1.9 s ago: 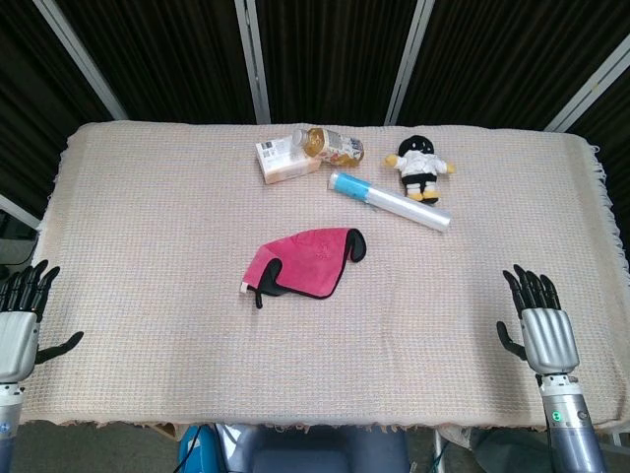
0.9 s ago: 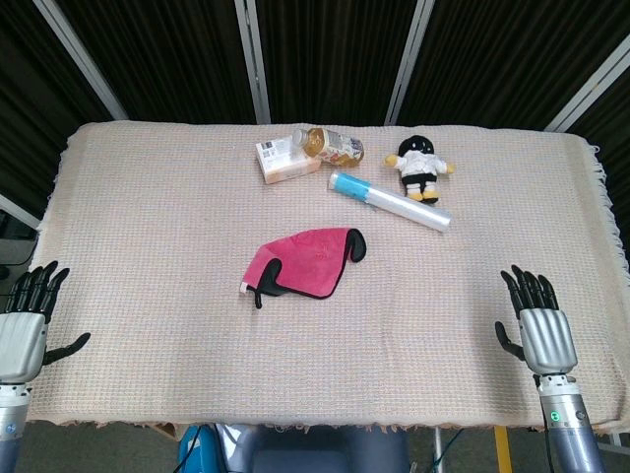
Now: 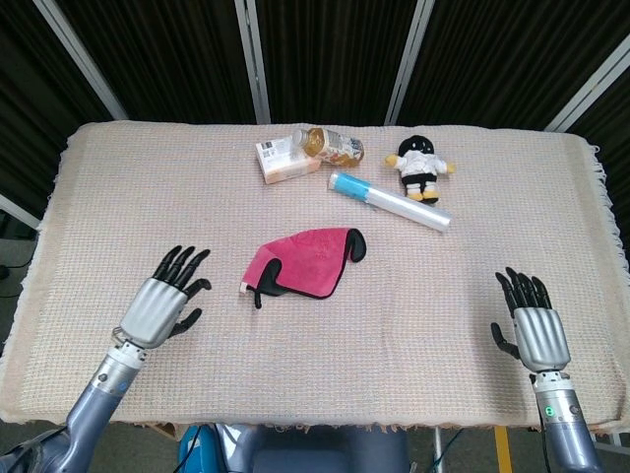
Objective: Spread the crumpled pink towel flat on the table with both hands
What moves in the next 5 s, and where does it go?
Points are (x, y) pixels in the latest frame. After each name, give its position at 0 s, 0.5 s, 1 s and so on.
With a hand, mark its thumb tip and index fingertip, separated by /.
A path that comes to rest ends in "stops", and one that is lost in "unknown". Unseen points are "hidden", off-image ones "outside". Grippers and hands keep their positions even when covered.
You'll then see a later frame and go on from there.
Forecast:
pink towel with black backing: (306, 262) (306, 262) (306, 262) (306, 262) (306, 262) (306, 262) (308, 261) (315, 256) (322, 245) (309, 220) (296, 205)
left robot hand: (200, 310)/(210, 288) (244, 304)/(257, 289) (259, 301)/(273, 293) (258, 303)/(268, 294) (252, 305)/(259, 295) (255, 305)/(261, 297) (255, 289)/(260, 283) (278, 244)/(284, 236) (300, 203)/(310, 191) (309, 155)/(319, 141) (311, 134)/(322, 119)
right robot hand: (494, 324)/(496, 273) (496, 322)/(499, 272) (497, 321)/(501, 271) (497, 320)/(502, 270) (496, 319)/(501, 270) (496, 319)/(502, 269) (494, 317)/(500, 268) (487, 308)/(492, 258) (470, 290)/(475, 238) (461, 273)/(467, 220) (461, 267)/(467, 214)

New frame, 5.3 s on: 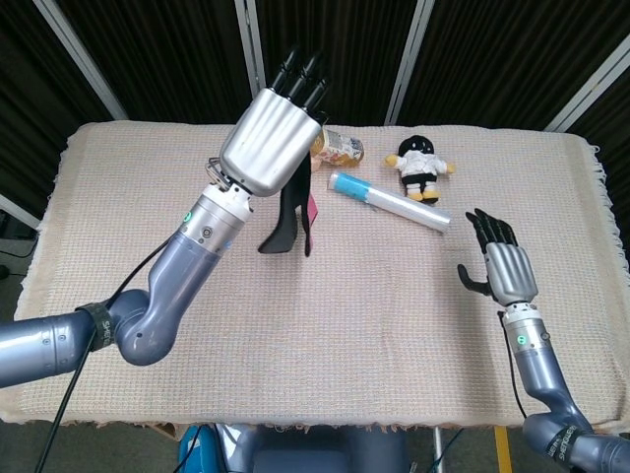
pink towel with black backing: (293, 202) (342, 223) (360, 229) (373, 239) (349, 229) (372, 241) (399, 253) (396, 250) (382, 240) (385, 242) (398, 248)
left robot hand: (313, 134)/(324, 119) (372, 172)/(383, 159) (389, 171)/(400, 158) (374, 171)/(385, 157) (368, 172)/(377, 160) (411, 187)/(422, 174) (451, 196)/(463, 183) (432, 174)/(442, 161) (422, 164)/(431, 151) (433, 174)/(443, 161) (464, 188)/(475, 175)
right robot hand: (461, 265)/(467, 213) (450, 265)/(457, 213) (434, 277)/(440, 226) (427, 285)/(432, 233) (412, 293)/(415, 242) (414, 291)/(419, 240) (422, 288)/(429, 237) (428, 289)/(436, 237) (431, 295)/(440, 243) (427, 300)/(436, 249) (433, 297)/(443, 246)

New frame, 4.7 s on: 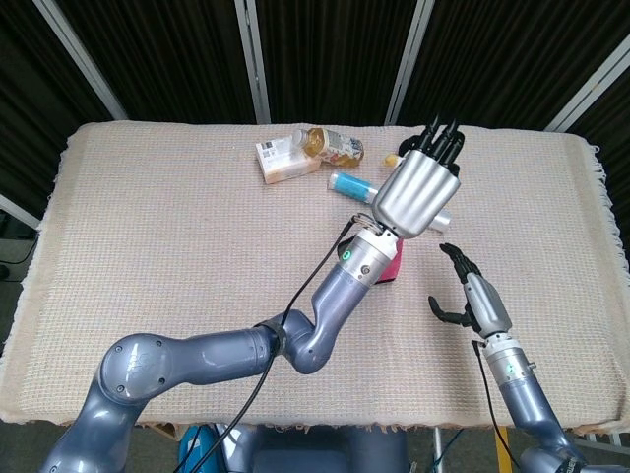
pink towel with black backing: (387, 243) (408, 252) (413, 252) (411, 251) (411, 248) (411, 246) (384, 235) (351, 214) (326, 194) (336, 174) (341, 198)
left robot hand: (447, 182)/(457, 170) (479, 192)/(490, 179) (471, 184)/(481, 171) (469, 183)/(478, 170) (462, 183)/(471, 170) (456, 181)/(466, 169) (402, 160)/(411, 148) (328, 144)/(333, 132) (279, 142)/(283, 134) (266, 134)/(267, 126) (261, 169)/(261, 164)
right robot hand: (431, 298)/(440, 245) (435, 296)/(446, 246) (423, 305)/(435, 254) (420, 299)/(434, 258) (425, 295)/(429, 273) (429, 293)/(433, 279) (424, 285)/(427, 270) (409, 258)/(408, 238) (387, 207)/(385, 185) (402, 173)/(401, 153) (408, 196)/(408, 178)

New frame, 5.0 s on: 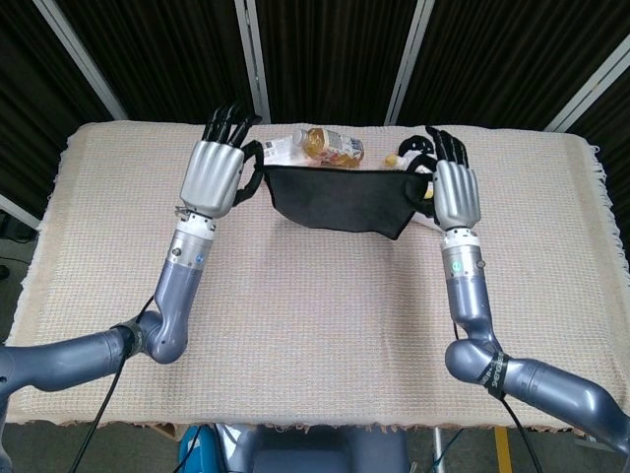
pink towel with black backing: (341, 198) (339, 254) (337, 272) (338, 284) (342, 293) (343, 299) (344, 300) (345, 303) (348, 311) stops
left robot hand: (261, 169)/(261, 164) (251, 255)/(252, 249) (254, 296)/(255, 291) (256, 317)/(257, 312) (253, 331)/(254, 326) (250, 339)/(251, 334) (255, 340)/(256, 335) (261, 348)/(262, 343) (259, 360)/(275, 330) (247, 360)/(264, 314) (170, 340)/(174, 287)
right robot hand: (408, 196)/(408, 178) (411, 270)/(408, 254) (409, 314)/(405, 299) (409, 331)/(407, 320) (409, 345)/(407, 335) (408, 354)/(407, 344) (409, 357)/(407, 347) (409, 362)/(408, 353) (411, 367)/(401, 335) (419, 361)/(415, 313) (458, 331)/(459, 281)

